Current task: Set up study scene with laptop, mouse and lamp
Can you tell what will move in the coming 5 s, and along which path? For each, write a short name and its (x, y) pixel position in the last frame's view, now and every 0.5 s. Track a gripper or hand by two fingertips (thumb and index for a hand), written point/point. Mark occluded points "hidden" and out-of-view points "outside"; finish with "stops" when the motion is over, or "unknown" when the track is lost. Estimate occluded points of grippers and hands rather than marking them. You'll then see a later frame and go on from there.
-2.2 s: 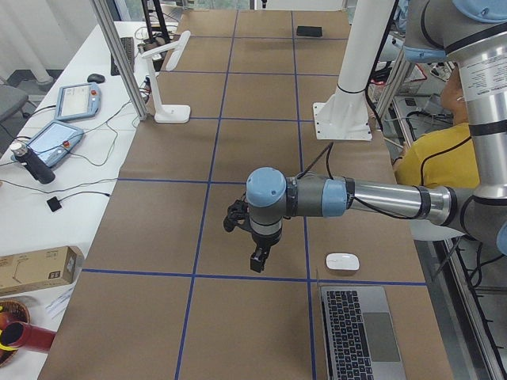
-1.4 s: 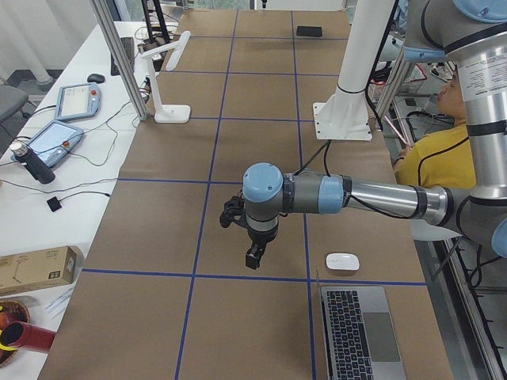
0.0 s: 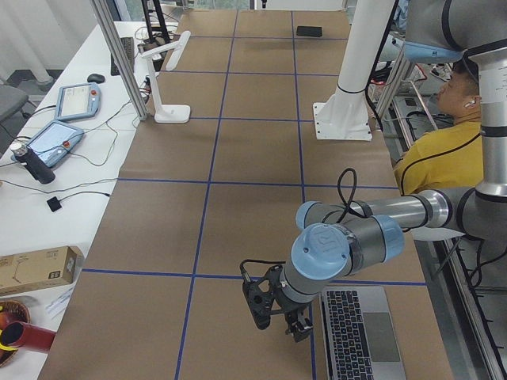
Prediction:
grey open laptop: (360, 332) (360, 332) (360, 332) (360, 332) (360, 332) (360, 332) (351, 331) (322, 328) (291, 304) (255, 250) (220, 196)
robot's left gripper: (287, 330)/(272, 294) (326, 331)/(295, 308) (348, 319)/(313, 309) (337, 325)/(303, 320) (345, 326)/(312, 323) (338, 322)/(315, 320) (321, 317)/(319, 317) (302, 302)/(300, 302) (260, 269)/(258, 268) (217, 206)/(215, 206) (198, 147)/(196, 147)

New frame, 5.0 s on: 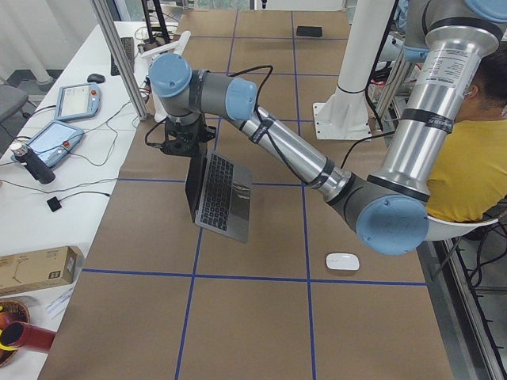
grey open laptop: (219, 194) (228, 159) (232, 144) (232, 139) (231, 135) (226, 135) (224, 135) stops
robot's left gripper: (198, 146)/(196, 145) (205, 110)/(204, 110) (213, 93)/(212, 93) (216, 89)/(214, 89) (212, 98)/(211, 98) (206, 101)/(205, 101) (201, 106)/(200, 106) (205, 106)/(194, 106) (209, 102)/(189, 101) (221, 108)/(200, 99) (231, 137)/(217, 119)

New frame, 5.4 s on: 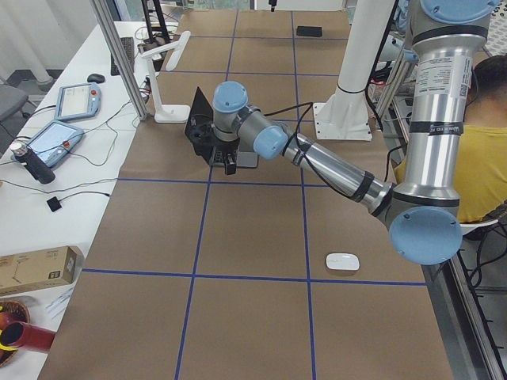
robot's left gripper: (228, 173)/(222, 150) (227, 220)/(228, 195) (228, 270)/(231, 242) (240, 296)/(243, 266) (241, 296)/(243, 267) (249, 297)/(251, 267) stops
robot's right gripper: (273, 13)/(271, 6) (285, 13)/(286, 7) (287, 6)/(295, 3) (280, 1)/outside (280, 2)/outside (286, 9)/(299, 5) (295, 17)/(307, 11) (295, 23)/(305, 17) (294, 28)/(303, 21) (296, 29)/(304, 23) (298, 30)/(305, 23)

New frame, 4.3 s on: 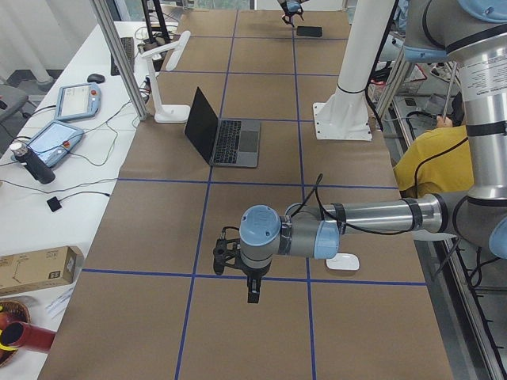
black mouse pad: (309, 31) (309, 31) (309, 31) (309, 31) (309, 31) (309, 31) (309, 31) (309, 31) (309, 31) (307, 31) (299, 33)
person's hand: (446, 118)/(439, 116) (444, 116)/(437, 115) (444, 116)/(436, 114) (444, 116)/(437, 115) (444, 116)/(437, 116) (449, 116)/(446, 110) (454, 116)/(456, 104) (457, 113)/(460, 102) (460, 113)/(462, 101) (461, 115)/(463, 102) (461, 117)/(464, 103)

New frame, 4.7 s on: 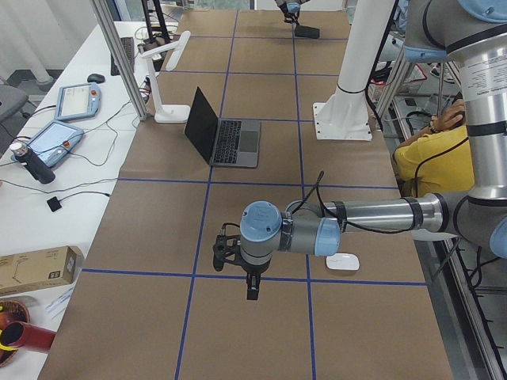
black mouse pad: (307, 32) (291, 35) (275, 38) (266, 46) (258, 56) (251, 66) (255, 76) (259, 84) (257, 91) (249, 94) (243, 94)
person's hand: (461, 116)/(463, 103) (462, 117)/(464, 104) (463, 119)/(464, 105) (462, 120)/(464, 107) (461, 121)/(464, 109) (451, 119)/(449, 113) (444, 118)/(437, 116) stops
robot's right gripper: (300, 27)/(300, 27) (290, 27)/(290, 27) (271, 30)/(271, 30) (260, 35)/(260, 35) (254, 45)/(254, 45) (249, 57)/(249, 57) (256, 64)/(256, 64) (266, 73)/(266, 73) (251, 80)/(252, 80) (241, 86)/(241, 86) (232, 88)/(233, 88)

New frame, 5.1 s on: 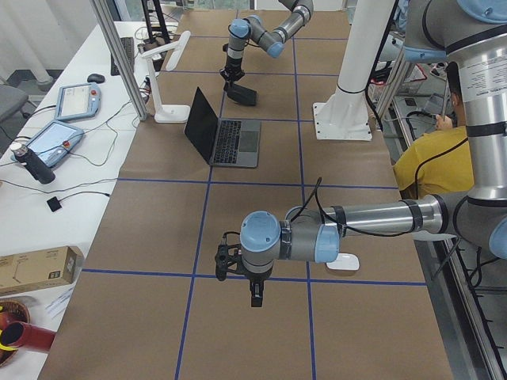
black mouse pad: (241, 94) (237, 97) (237, 104) stops
person's hand: (445, 116)/(438, 116) (445, 118)/(440, 116) (447, 119)/(441, 116) (450, 122)/(444, 120) (453, 125)/(447, 124) (456, 124)/(450, 122) (451, 121)/(444, 119) (445, 117)/(436, 116) (440, 117)/(432, 117) (436, 117)/(428, 119) (432, 117)/(424, 120)
robot's left gripper: (256, 300)/(257, 270) (256, 300)/(257, 270) (257, 302)/(257, 272) (257, 302)/(258, 272) (257, 302)/(257, 272) (256, 302)/(257, 272) (255, 301)/(256, 271) (250, 293)/(252, 264) (245, 279)/(249, 251) (260, 270)/(264, 241) (281, 269)/(285, 240)
robot's right gripper: (230, 88)/(230, 88) (226, 90)/(226, 90) (227, 98)/(227, 98) (225, 106)/(225, 106) (224, 103)/(224, 103) (223, 103)/(224, 103) (221, 98)/(232, 98) (224, 84)/(235, 81) (231, 59)/(238, 52) (246, 33)/(247, 25) (261, 15)/(260, 8)

